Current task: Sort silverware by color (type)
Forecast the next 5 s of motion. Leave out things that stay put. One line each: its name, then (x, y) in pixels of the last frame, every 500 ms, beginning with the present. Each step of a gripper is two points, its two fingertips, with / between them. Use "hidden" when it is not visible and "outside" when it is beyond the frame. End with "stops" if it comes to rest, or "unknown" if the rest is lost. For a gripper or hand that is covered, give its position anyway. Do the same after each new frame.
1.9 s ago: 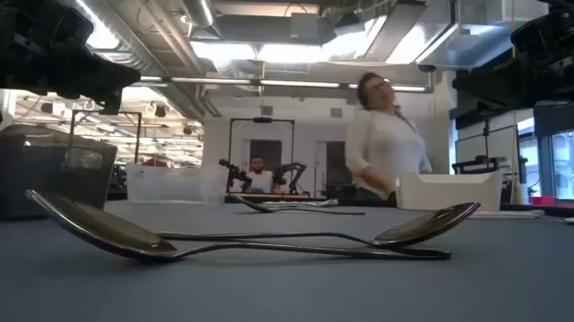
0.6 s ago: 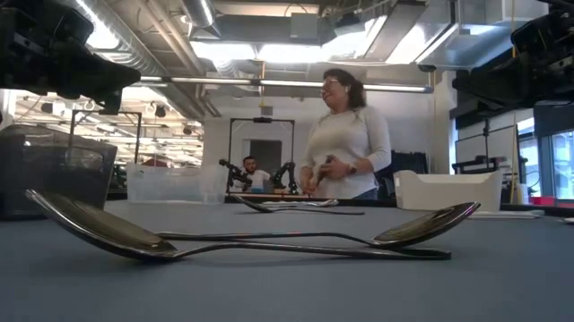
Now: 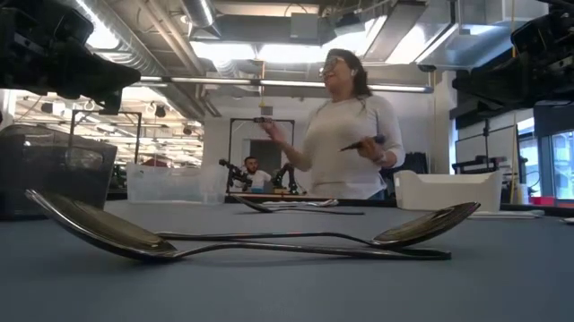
dark metal spoon: (291, 208) (291, 208) (291, 208) (291, 208) (291, 208) (291, 208) (298, 199) (309, 183) (321, 166) (374, 155) (419, 159)
robot's left gripper: (138, 77)/(138, 77) (145, 45)/(145, 45) (151, 39)/(151, 39) (153, 45)/(153, 45) (153, 47)/(153, 47) (152, 47)/(152, 47) (152, 51)/(152, 51) stops
robot's right gripper: (455, 87)/(455, 87) (451, 76)/(451, 76) (423, 102)/(423, 102) (361, 123)/(361, 123) (313, 187)/(316, 188) (293, 210)/(295, 210) (296, 214)/(296, 214) (300, 195)/(300, 195) (326, 167)/(326, 167) (382, 148)/(382, 148) (420, 161)/(420, 161)

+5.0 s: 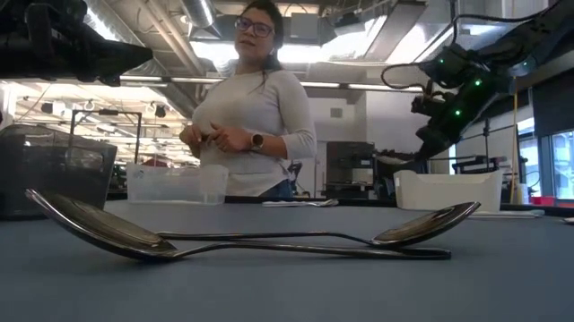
dark metal spoon: (419, 159) (432, 173) hidden hidden hidden hidden hidden hidden hidden hidden hidden
dark metal spoon: (357, 233) (357, 233) (357, 233) (357, 233) (357, 233) (357, 233) (357, 233) (354, 232) (350, 232) (344, 225) (335, 210)
robot's right gripper: (420, 161)/(420, 161) (436, 174)/(436, 174) (434, 174)/(437, 172) (400, 156)/(404, 154) (373, 131)/(372, 134) (358, 159)/(349, 163) (305, 210)/(294, 213) (305, 228)/(295, 229) (320, 237)/(310, 235) (317, 246)/(315, 245) (322, 216)/(322, 216)

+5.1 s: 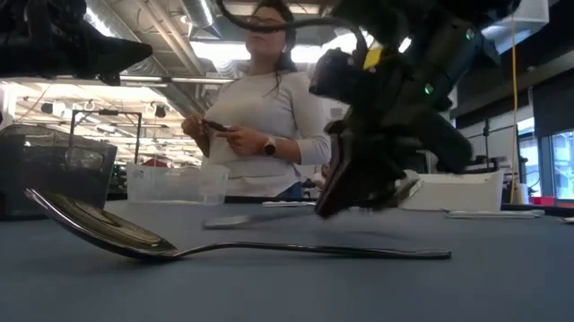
dark metal spoon: (334, 207) (381, 172) (422, 142) (447, 150) (457, 172) (456, 178) hidden hidden hidden hidden hidden
robot's right gripper: (326, 205)/(326, 205) (369, 173)/(369, 173) (409, 141)/(409, 141) (437, 152)/(438, 152) (448, 170)/(448, 170) (442, 174)/(446, 170) (415, 161)/(420, 156) (367, 125)/(369, 126) (336, 123)/(333, 128) (293, 154)/(287, 159) (288, 198)/(271, 204)

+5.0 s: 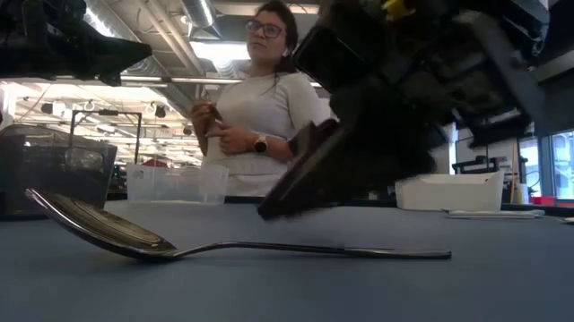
dark metal spoon: (190, 240) (184, 239) (178, 238) (257, 225) (285, 217) (348, 175) (396, 143) (423, 139) (442, 153) (455, 169) (471, 183)
robot's right gripper: (289, 206)/(272, 211) (284, 259)/(270, 254) (279, 261)/(277, 260) (307, 226)/(307, 226) (324, 214)/(324, 214) (377, 169)/(377, 169) (407, 131)/(407, 131) (436, 135)/(436, 135) (448, 149)/(448, 149) (451, 160)/(451, 160) (433, 148)/(440, 146)

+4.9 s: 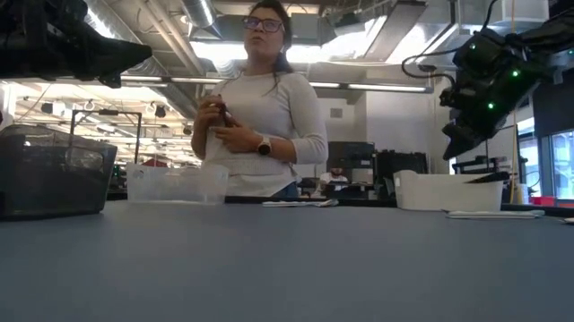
silver fork: (300, 204) (300, 204) (300, 204) (300, 204) (300, 204) (300, 204) (300, 204) (300, 204) (300, 204) (299, 193) (272, 143)
robot's left gripper: (151, 53)/(151, 53) (156, 66)/(153, 62) (163, 67)/(159, 62) (198, 77)/(197, 75) (247, 112)/(250, 111) (274, 154)/(279, 154) (270, 190)/(275, 191) (267, 204)/(271, 204) (268, 209)/(270, 210) (270, 199)/(271, 200) (245, 137)/(245, 137)
robot's right gripper: (444, 156)/(450, 153) (402, 122)/(406, 126) (360, 108)/(362, 111) (348, 74)/(351, 78) (345, 40)/(346, 45) (347, 54)/(347, 59) (349, 66)/(349, 70) (349, 67)/(349, 70) (349, 67)/(349, 70) (350, 73)/(350, 75) (353, 82)/(352, 84)

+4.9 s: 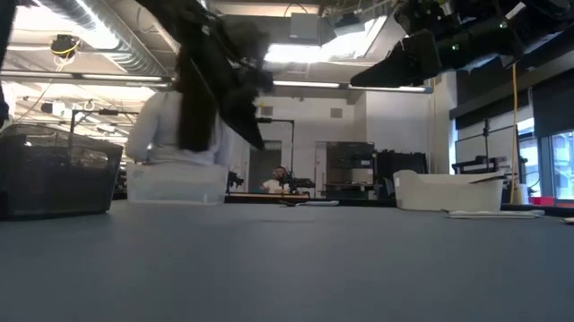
silver fork: (287, 148) (212, 120) (190, 150) (173, 178) (174, 197) stops
robot's left gripper: (259, 147)/(259, 147) (178, 124)/(178, 124) (149, 154)/(150, 155) (148, 168)/(150, 170) (204, 137)/(208, 135) (251, 160)/(256, 159) (289, 169)/(294, 168) (298, 185)/(304, 183) (294, 189)/(300, 187) (295, 151)/(299, 148) (245, 87)/(245, 82)
robot's right gripper: (353, 82)/(353, 84) (351, 77)/(351, 79) (351, 76)/(351, 79) (351, 77)/(351, 79) (351, 76)/(351, 79) (351, 76)/(351, 79) (351, 78)/(351, 80) (351, 78)/(351, 80) (352, 78)/(351, 80) (356, 99)/(358, 99) (343, 125)/(348, 125)

